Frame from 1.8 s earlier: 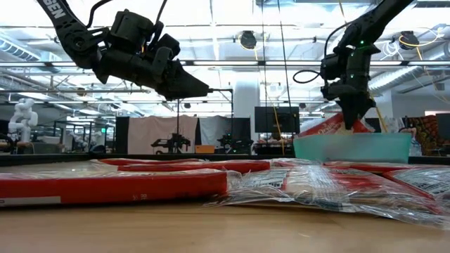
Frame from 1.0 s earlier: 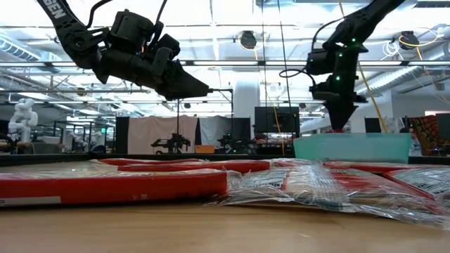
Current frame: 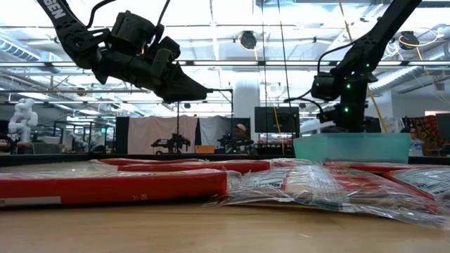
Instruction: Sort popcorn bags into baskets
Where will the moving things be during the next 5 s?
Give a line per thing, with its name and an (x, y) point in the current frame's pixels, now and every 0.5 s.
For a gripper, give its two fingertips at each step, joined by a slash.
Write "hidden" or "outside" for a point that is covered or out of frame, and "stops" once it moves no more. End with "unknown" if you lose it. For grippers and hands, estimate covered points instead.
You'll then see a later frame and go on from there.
red popcorn bag: (150, 162) (150, 162) (150, 162) (156, 162) (162, 162) (193, 144) (215, 131) (219, 124) (214, 117) (224, 110) (229, 96)
red popcorn bag: (195, 167) (195, 167) (195, 167) (195, 167) (195, 167) (195, 167) (185, 168) (180, 169) stops
robot's left gripper: (207, 97)/(207, 92) (190, 127)/(193, 123) (157, 136)/(155, 132) (132, 146)/(127, 151) (119, 168)/(115, 173) (164, 122)/(164, 122) (186, 98)/(186, 98) (193, 85)/(193, 85) (195, 80)/(195, 81) (188, 66)/(191, 73) (191, 87)/(198, 84)
robot's right gripper: (348, 155)/(349, 154) (320, 130)/(321, 129) (287, 93)/(288, 94) (286, 93)/(287, 94) (264, 88)/(265, 90) (220, 80)/(221, 81) (211, 73)/(213, 81) (215, 67)/(215, 81) (220, 92)/(216, 102) (242, 98)/(242, 98) (240, 63)/(240, 64)

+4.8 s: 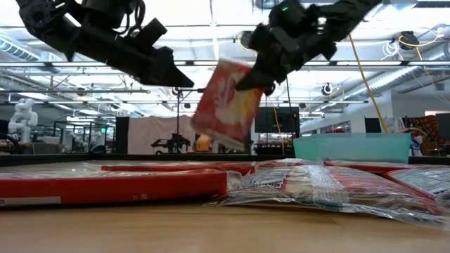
red popcorn bag: (228, 105) (231, 84) (232, 62) (226, 38) (217, 31) (220, 65) (207, 103) (205, 111) (227, 106) (249, 102) (311, 97)
robot's left gripper: (187, 85)/(195, 85) (199, 78)/(203, 72) (194, 95)/(195, 91) (209, 66)/(210, 54) (212, 49)/(213, 43) (209, 85)/(209, 85) (188, 116)/(188, 116) (183, 123)/(182, 123) (186, 118)/(186, 118) (189, 117)/(189, 112) (190, 116)/(190, 111)
robot's right gripper: (239, 87)/(238, 88) (245, 50)/(245, 51) (246, 56)/(246, 57) (239, 27)/(239, 28) (234, 26)/(234, 27) (237, 60)/(238, 64) (257, 62)/(260, 74) (235, 88)/(237, 94) (229, 92)/(229, 92) (266, 83)/(266, 83) (327, 69)/(327, 70)

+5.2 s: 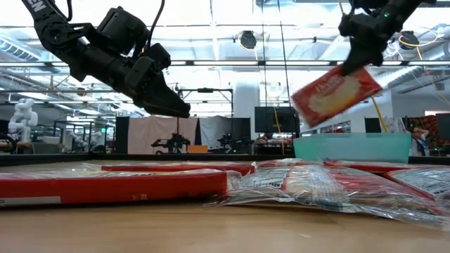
red popcorn bag: (336, 95) (342, 107) (347, 119) (353, 131) (354, 145) stops
red popcorn bag: (179, 169) (179, 169) (179, 169) (179, 169) (179, 169) (179, 169) (179, 169) (179, 169) (181, 169) (182, 169) (187, 164)
robot's left gripper: (190, 116)/(190, 111) (190, 116)/(190, 112) (189, 116)/(189, 112) (190, 116)/(190, 112) (190, 115)/(190, 112) (190, 115)/(190, 112) (190, 116)/(190, 111) (184, 123)/(182, 119) (157, 146)/(150, 144) (144, 169)/(133, 170) (154, 173)/(153, 173)
robot's right gripper: (343, 74)/(343, 74) (356, 95)/(357, 96) (356, 103)/(356, 104) (352, 109)/(355, 112) (343, 111)/(349, 114) (349, 145)/(352, 145) (351, 152)/(353, 152) (330, 119)/(331, 121) (293, 83)/(293, 84) (274, 93)/(274, 94) (266, 100)/(265, 101)

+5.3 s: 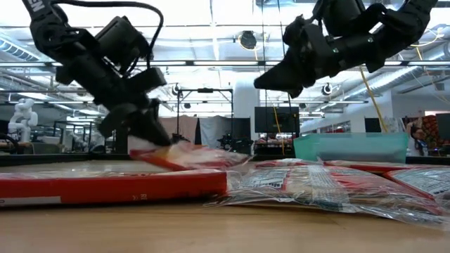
red popcorn bag: (190, 157) (209, 133) (211, 129) (211, 122) (208, 115) (209, 106) (217, 92) (230, 98) (244, 103) (249, 104) (246, 99)
robot's left gripper: (172, 146)/(172, 146) (194, 102)/(194, 102) (198, 91)/(198, 91) (201, 82)/(201, 82) (205, 64)/(205, 64) (206, 59)/(206, 59) (206, 48)/(206, 48) (203, 71)/(204, 70) (195, 102)/(196, 96) (209, 70)/(211, 58) (231, 81)/(231, 78)
robot's right gripper: (257, 82)/(257, 85) (249, 108)/(253, 118) (243, 120)/(248, 127) (243, 120)/(248, 126) (242, 113)/(245, 120) (242, 108)/(244, 113) (240, 97)/(240, 101) (252, 107)/(252, 108) (271, 97)/(271, 97) stops

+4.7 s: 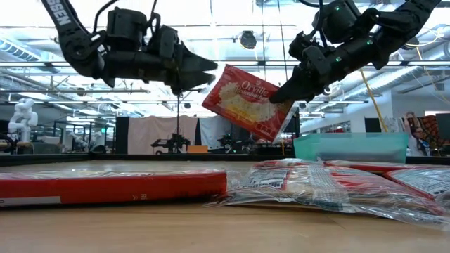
red popcorn bag: (249, 103) (244, 96) (219, 88) (220, 68) (242, 68) (272, 83) (299, 101) (325, 118) (339, 132) (349, 145) (352, 148)
robot's left gripper: (217, 77)/(218, 67) (228, 77)/(228, 76) (203, 70)/(203, 70) (202, 48)/(202, 48) (206, 54)/(204, 51) (208, 89)/(206, 77) (209, 90)/(206, 80) stops
robot's right gripper: (272, 99)/(272, 99) (269, 93)/(269, 93) (263, 78)/(264, 84) (248, 55)/(249, 61) (259, 59)/(259, 60) (303, 63)/(303, 64) (335, 82)/(335, 82) (338, 104)/(338, 105) (339, 113)/(342, 114) (338, 112)/(345, 111) (338, 124)/(343, 125)

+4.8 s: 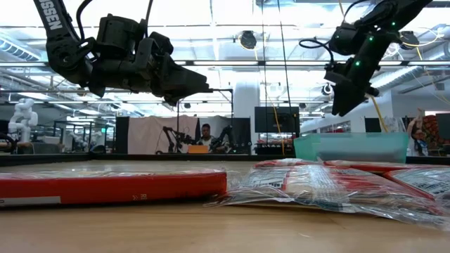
red popcorn bag: (290, 164) (290, 164) (290, 164) (290, 164) (290, 164) (291, 164) (294, 161) (284, 137) (261, 112) (252, 126) (249, 131)
robot's left gripper: (209, 87)/(207, 81) (209, 87)/(207, 81) (209, 88)/(207, 83) (211, 92)/(209, 86) (227, 113)/(229, 108) (259, 159)/(268, 161) (260, 168)/(263, 170) (252, 127)/(253, 126) (232, 99)/(232, 99) (228, 105)/(228, 105) (222, 112)/(223, 111)
robot's right gripper: (335, 114)/(342, 115) (350, 143)/(353, 143) (351, 155)/(353, 154) (331, 122)/(333, 122) (297, 91)/(298, 93) (300, 94)/(301, 95) (303, 99)/(304, 100) (301, 88)/(301, 89) (274, 86)/(277, 82) (261, 108)/(265, 98) (263, 109)/(267, 100)

